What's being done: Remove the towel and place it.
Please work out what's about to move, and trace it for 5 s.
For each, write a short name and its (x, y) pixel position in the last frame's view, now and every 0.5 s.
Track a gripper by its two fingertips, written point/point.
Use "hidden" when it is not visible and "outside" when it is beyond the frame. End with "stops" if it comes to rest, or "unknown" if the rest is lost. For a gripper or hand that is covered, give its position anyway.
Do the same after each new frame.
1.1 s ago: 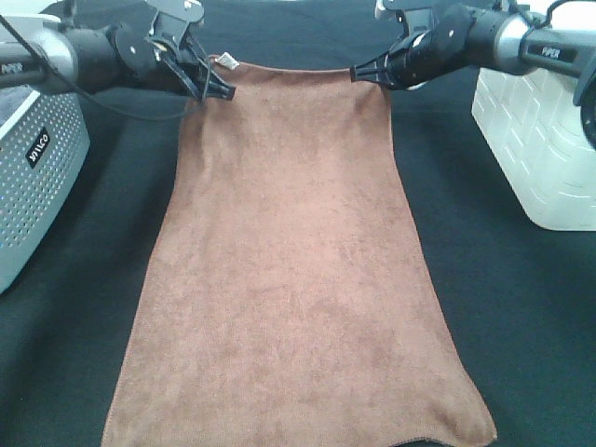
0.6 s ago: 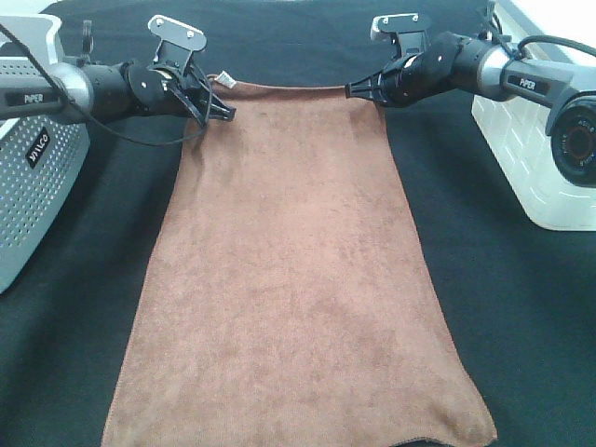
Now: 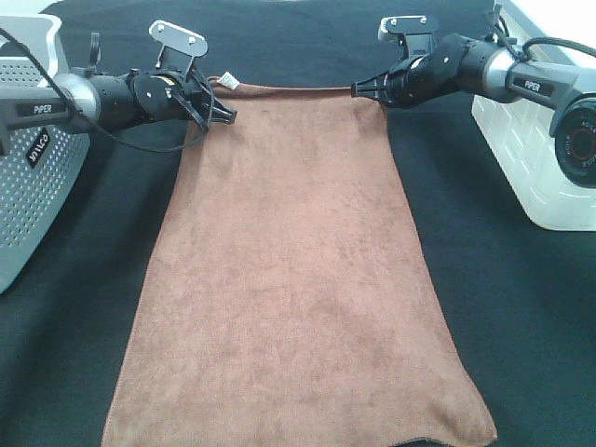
left gripper: (234, 120)/(236, 114) (231, 114)/(230, 100) (228, 108)/(225, 90) (229, 109)/(226, 91) (230, 104)/(229, 87) (224, 61)/(237, 47) outside outside outside outside outside
right gripper: (353, 94)/(352, 86) (361, 93)/(360, 83) (369, 91)/(367, 81) (368, 98)/(366, 89) (371, 108)/(367, 92) (384, 61)/(384, 23) outside outside outside outside outside

